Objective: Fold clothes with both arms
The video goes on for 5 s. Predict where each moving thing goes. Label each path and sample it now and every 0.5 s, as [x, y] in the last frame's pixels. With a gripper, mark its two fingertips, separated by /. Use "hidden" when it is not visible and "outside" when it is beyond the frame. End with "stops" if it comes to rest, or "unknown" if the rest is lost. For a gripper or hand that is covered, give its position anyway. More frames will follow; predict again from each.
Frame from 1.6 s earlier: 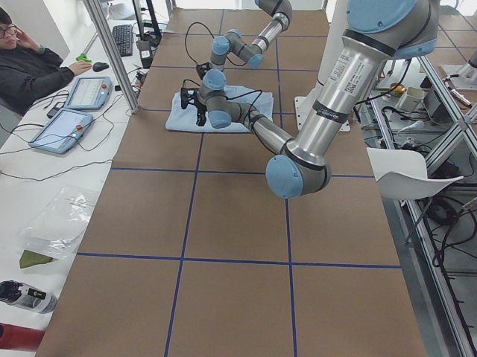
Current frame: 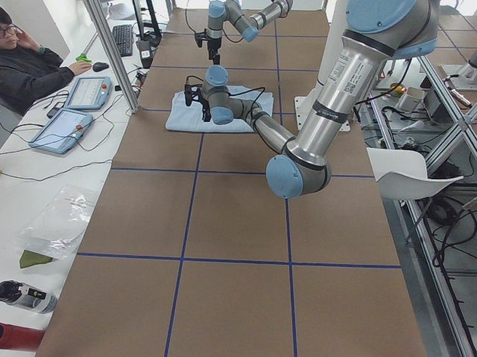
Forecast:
robot's left gripper: [205, 119]/[203, 101] [230, 115]/[227, 98] [256, 126]/[251, 111] [269, 128]/[263, 114] [270, 130]/[265, 118] [271, 131]/[266, 120] [269, 129]/[267, 125] [268, 126]/[268, 126] [269, 124]/[269, 124] stops
robot's right gripper: [216, 69]/[211, 60] [225, 63]/[223, 55] [237, 62]/[236, 55] [241, 63]/[240, 57] [241, 63]/[240, 57] [241, 64]/[240, 57] [241, 64]/[240, 58] [245, 69]/[245, 62] [258, 84]/[262, 76] [266, 95]/[272, 87] [267, 100]/[274, 92]

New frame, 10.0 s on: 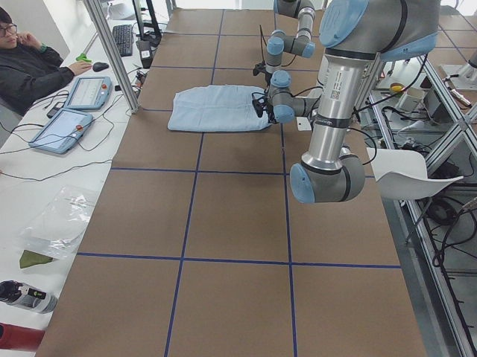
light blue garment: [221, 109] [222, 108] [223, 107] [231, 106] [239, 106] [240, 106] [241, 106] [238, 107] stops
robot's left gripper: [270, 122]/[270, 122] [270, 119]/[270, 119] [272, 113]/[272, 113] [277, 104]/[277, 104] [292, 93]/[292, 93] [289, 88]/[289, 88] [272, 87]/[272, 87] [261, 90]/[261, 89] [245, 96]/[245, 96] [232, 102]/[232, 102] [225, 108]/[224, 108]
robot's right gripper: [270, 101]/[271, 99] [269, 99]/[270, 99] [270, 92]/[270, 92] [275, 81]/[275, 81] [285, 71]/[285, 71] [279, 73]/[279, 73] [257, 71]/[257, 71] [246, 73]/[246, 72] [240, 78]/[240, 77] [233, 82]/[233, 82] [226, 88]/[227, 87]

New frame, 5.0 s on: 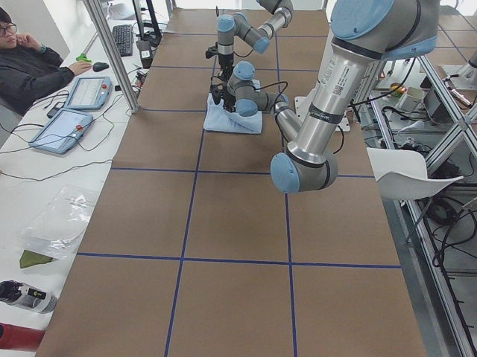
robot's left gripper: [225, 108]/[225, 108] [221, 110]/[221, 109] [213, 118]/[210, 106] [207, 123]/[203, 107] [201, 128]/[198, 111] [201, 129]/[198, 112] [202, 130]/[198, 114] [198, 131]/[196, 114] [191, 144]/[192, 127] [179, 174]/[186, 155] [173, 218]/[186, 199]
robot's right gripper: [227, 87]/[227, 87] [221, 92]/[222, 92] [214, 91]/[221, 85] [224, 98]/[230, 92] [231, 108]/[232, 99] [222, 110]/[222, 100] [207, 106]/[208, 95] [196, 94]/[197, 84] [187, 64]/[188, 56] [192, 30]/[191, 23] [211, 17]/[210, 11]

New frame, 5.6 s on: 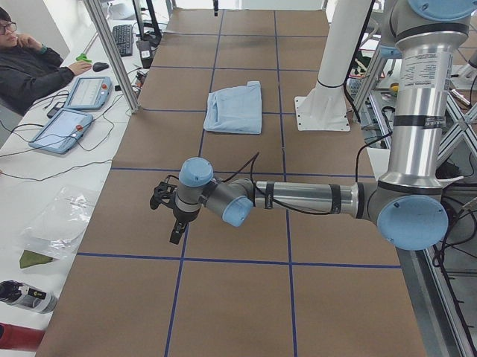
robot's left gripper: [176, 241]/[186, 219] [179, 249]/[188, 227] [184, 251]/[192, 228] [194, 262]/[204, 237] [201, 259]/[209, 233] stops
robot's right gripper: [217, 16]/[216, 9] [222, 15]/[221, 7] [225, 17]/[226, 10] [234, 15]/[235, 9] [238, 13]/[240, 7] [239, 13]/[241, 7] [238, 10]/[240, 5] [239, 8]/[242, 3] [240, 8]/[242, 3] [244, 10]/[244, 4] [246, 10]/[246, 4]

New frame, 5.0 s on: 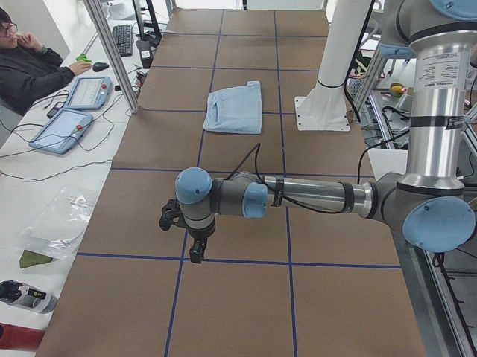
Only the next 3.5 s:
robot's left gripper: [201, 258]/[210, 232] [201, 258]/[210, 232] [201, 259]/[210, 233] [206, 260]/[213, 234] [213, 259]/[219, 233] stops

